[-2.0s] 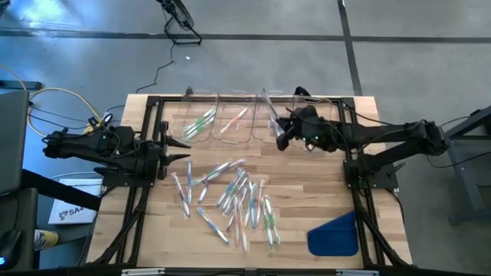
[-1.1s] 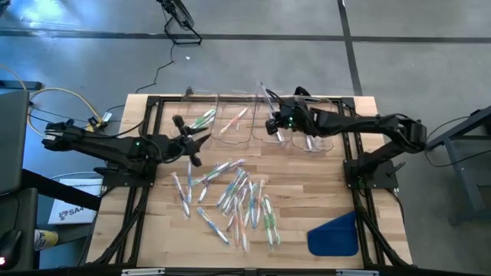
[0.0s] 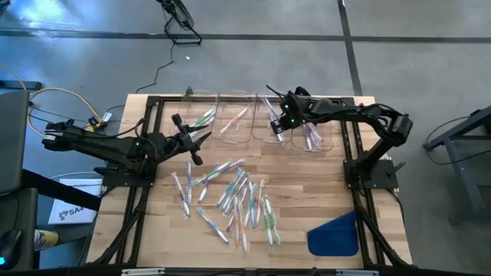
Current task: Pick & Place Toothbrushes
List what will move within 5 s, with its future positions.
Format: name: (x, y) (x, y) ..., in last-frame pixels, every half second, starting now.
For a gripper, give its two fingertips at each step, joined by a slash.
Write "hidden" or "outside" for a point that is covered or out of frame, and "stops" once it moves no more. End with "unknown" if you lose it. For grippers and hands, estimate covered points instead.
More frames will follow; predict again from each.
blue wrapped toothbrush: (272, 111) (272, 112) (271, 115) (270, 120) (269, 125) stops
robot's right gripper: (280, 125)/(281, 125) (282, 127)/(282, 127) (280, 125)/(282, 124) (276, 123)/(279, 122) (275, 117)/(277, 115) (278, 120)/(279, 119) (280, 130)/(280, 130) (282, 133)/(282, 133) (293, 142)/(293, 142) (290, 152)/(290, 152) (290, 156)/(290, 156)

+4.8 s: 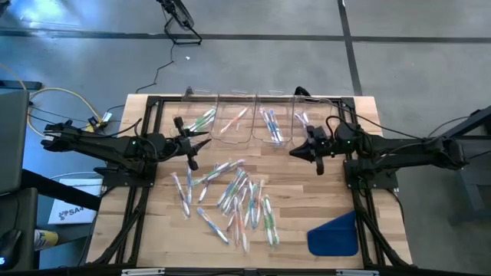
robot's right gripper: (289, 153)/(289, 153) (289, 154)/(289, 154) (289, 157)/(289, 157) (285, 164)/(285, 164) (279, 185)/(279, 185) (277, 207)/(277, 207) (275, 214)/(275, 214) (275, 218)/(276, 218) (270, 217)/(277, 214) (272, 218)/(276, 215) (270, 222)/(274, 219)

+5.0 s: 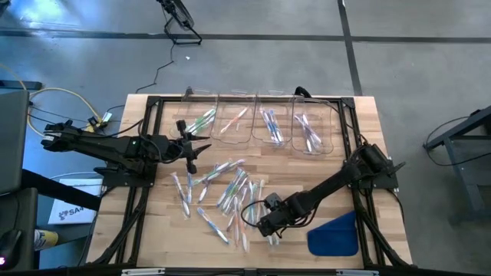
green wrapped toothbrush: (272, 220) (273, 221) (277, 221) (287, 214) (286, 203) (270, 182) (256, 159) stops
robot's left gripper: (210, 138)/(212, 144) (211, 138)/(212, 144) (211, 138)/(212, 144) (211, 138)/(212, 144) (211, 137)/(212, 143) (214, 140)/(215, 147) (224, 146)/(224, 153) (234, 138)/(234, 145) (242, 139)/(240, 151) (253, 145)/(249, 158) (255, 146)/(252, 159)
robot's right gripper: (270, 222)/(274, 219) (273, 223)/(277, 221) (282, 220)/(282, 219) (287, 211)/(287, 211) (286, 206)/(286, 206) (275, 181)/(275, 181) (258, 159)/(258, 159) stops

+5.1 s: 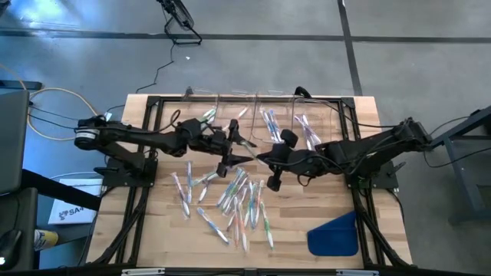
green wrapped toothbrush: (255, 156) (255, 155) (255, 155) (255, 155) (253, 154) (252, 153) (252, 152) (248, 146) (222, 120) (206, 107) (199, 108)
robot's left gripper: (257, 147)/(255, 159) (259, 152)/(258, 155) (259, 154)/(258, 155) (259, 154)/(258, 155) (259, 153)/(258, 155) (259, 153)/(258, 154) (258, 154)/(258, 155) (253, 144)/(253, 145) (228, 116)/(228, 117) (212, 104)/(213, 105) (200, 105)/(201, 105)
robot's right gripper: (258, 156)/(258, 156) (259, 157)/(259, 156) (259, 157)/(259, 156) (258, 158)/(259, 158) (258, 160)/(258, 159) (258, 159)/(258, 159) (259, 166)/(260, 163) (266, 163)/(268, 154) (287, 167)/(288, 158) (297, 160)/(298, 157) (297, 159)/(297, 158)

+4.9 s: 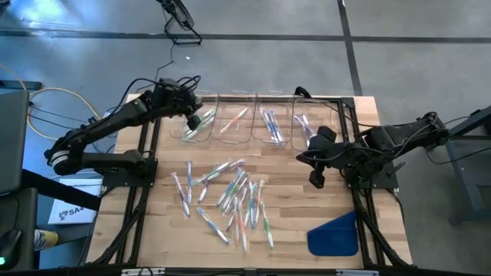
green wrapped toothbrush: (199, 106) (199, 117) stops
robot's left gripper: (201, 104)/(202, 104) (202, 112)/(203, 113) (201, 115)/(203, 118) (201, 111)/(205, 117) (206, 105)/(209, 113) (214, 111)/(216, 121) (216, 131)/(218, 142) (217, 147)/(217, 157) (217, 147)/(217, 157) (217, 149)/(217, 159) (218, 154)/(217, 165)
robot's right gripper: (297, 158)/(297, 158) (295, 160)/(296, 159) (293, 163)/(293, 162) (295, 160)/(295, 160) (304, 143)/(304, 143) (307, 142)/(307, 141) (302, 147)/(302, 147) (296, 155)/(296, 155) stops

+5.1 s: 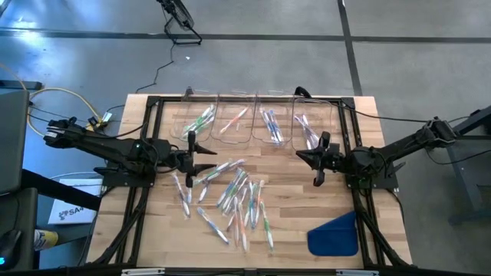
robot's left gripper: (218, 154)/(217, 165) (218, 162)/(216, 172) (218, 160)/(217, 170) (218, 159)/(217, 170) (218, 159)/(217, 169) (216, 145)/(216, 156) (212, 136)/(212, 146) (211, 136)/(211, 147) stops
robot's right gripper: (296, 153)/(296, 153) (296, 153)/(296, 153) (295, 155)/(295, 155) (295, 156)/(295, 156) (295, 156)/(295, 156) (294, 154)/(294, 154) (283, 160)/(283, 160) (268, 168)/(268, 168) (262, 186)/(262, 186) (270, 210)/(271, 210) (269, 216)/(270, 214)

